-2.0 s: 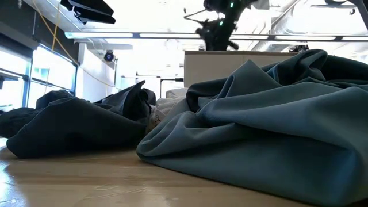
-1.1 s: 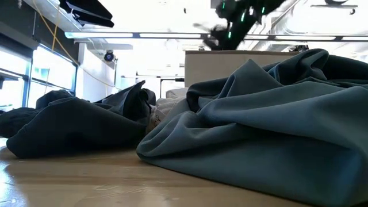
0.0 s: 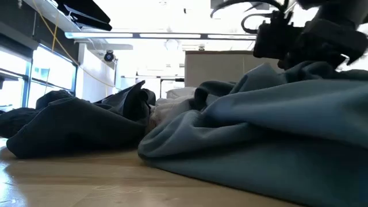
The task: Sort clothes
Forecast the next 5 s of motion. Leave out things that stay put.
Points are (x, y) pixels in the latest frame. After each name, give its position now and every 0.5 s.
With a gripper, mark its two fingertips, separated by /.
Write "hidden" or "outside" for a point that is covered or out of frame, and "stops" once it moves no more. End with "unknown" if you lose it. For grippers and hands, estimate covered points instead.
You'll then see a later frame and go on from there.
teal cloth: (275, 136) (274, 135) (239, 66) (244, 81) (253, 97) stops
black garment: (79, 122) (69, 123) (69, 123) (69, 123) (69, 123) (69, 123) (69, 123) (66, 123) stops
white garment with paper tag: (253, 126) (247, 126) (247, 126) (247, 126) (247, 126) (247, 126) (247, 126) (246, 128) stops
cardboard box: (244, 93) (244, 93) (244, 93) (244, 93) (244, 93) (245, 93) (245, 93) (248, 92) (251, 91) stops
robot's right gripper: (272, 159)/(266, 155) (235, 88)/(235, 89) outside outside (223, 101)/(224, 101) (231, 79)/(235, 82) (217, 40)/(222, 42) (219, 130)/(224, 131) (220, 76)/(225, 78) (196, 95)/(201, 98) (203, 99)/(208, 100)

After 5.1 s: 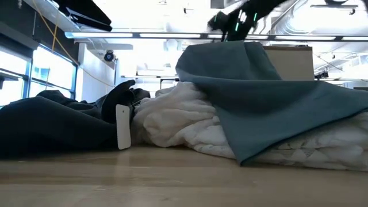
teal cloth: (254, 95) (254, 95) (254, 95) (246, 66) (235, 26) hidden hidden hidden hidden hidden hidden
robot's left gripper: (112, 30)/(111, 25) (110, 32)/(110, 27) (111, 32)/(110, 27) (111, 32)/(110, 27) (111, 32)/(110, 27) (110, 33)/(109, 29) (110, 33)/(109, 29) (110, 33)/(109, 29) (108, 58)/(108, 56) (99, 118)/(100, 121) (104, 83)/(104, 83)
robot's right gripper: (207, 79)/(212, 80) (238, 34)/(240, 40) (258, 114)/(264, 121) outside (215, 8)/(215, 8) (244, 121)/(245, 121) (237, 79)/(241, 80) (200, 88)/(204, 90) (205, 107)/(209, 109) (196, 15)/(198, 20) (197, 35)/(200, 40)

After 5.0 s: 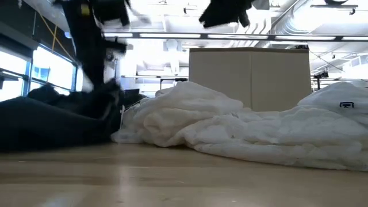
black garment: (60, 118) (98, 76) (124, 47) (106, 69) (128, 57) (203, 19) (253, 17) (255, 35) (232, 54) (240, 58) (245, 59)
robot's left gripper: (104, 83)/(104, 83) outside outside outside outside (93, 13)/(93, 10) (99, 36)/(100, 33) stops
robot's right gripper: (197, 35)/(200, 40) (183, 1)/(186, 7) outside (114, 14)/(121, 23) outside outside outside outside (223, 106)/(223, 106) (220, 92)/(222, 93) (200, 45)/(205, 47)

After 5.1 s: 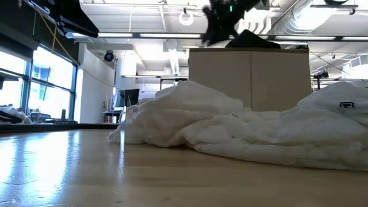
black garment: (246, 59) (248, 61) (248, 61) (248, 61) (248, 61) (248, 64) (248, 70) (248, 72) hidden hidden (247, 75)
robot's left gripper: (99, 36)/(100, 34) (99, 36)/(100, 34) (97, 39)/(98, 36) (97, 39)/(98, 36) (97, 39)/(98, 36) (97, 40)/(98, 37) (94, 56)/(94, 55) (97, 53)/(98, 51) stops
robot's right gripper: (201, 56)/(205, 59) (227, 114)/(232, 116) (218, 69)/(223, 70) (206, 110)/(210, 113) (207, 64)/(210, 66) (226, 76)/(227, 80) (228, 114)/(230, 116) (211, 51)/(213, 53) (233, 115)/(236, 116) (231, 80)/(235, 81) (211, 45)/(213, 47)

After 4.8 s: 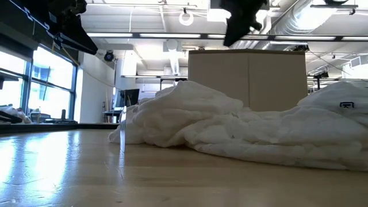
white sock with black logo: (340, 102) (340, 109) (340, 115) (339, 121) hidden hidden hidden hidden hidden hidden hidden
robot's right gripper: (218, 50)/(220, 51) (207, 47)/(207, 54) (313, 57)/(303, 76) (322, 141)/(309, 143) (220, 0)/(220, 0) (216, 18)/(216, 18) (196, 86)/(196, 86) (195, 77)/(200, 79) (200, 96)/(205, 97) (199, 101)/(204, 101) (197, 44)/(200, 45)

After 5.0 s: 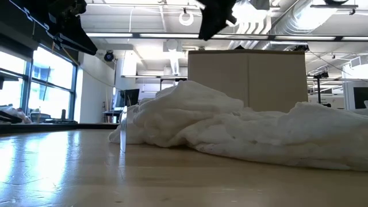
robot's right gripper: (197, 44)/(200, 45) (299, 91)/(295, 99) (301, 157)/(301, 157) (238, 28)/(238, 29) (241, 23)/(241, 22) (242, 107)/(243, 107) (236, 94)/(242, 93) (222, 76)/(229, 76) (226, 118)/(233, 118) (212, 57)/(217, 59) (201, 15)/(204, 28)

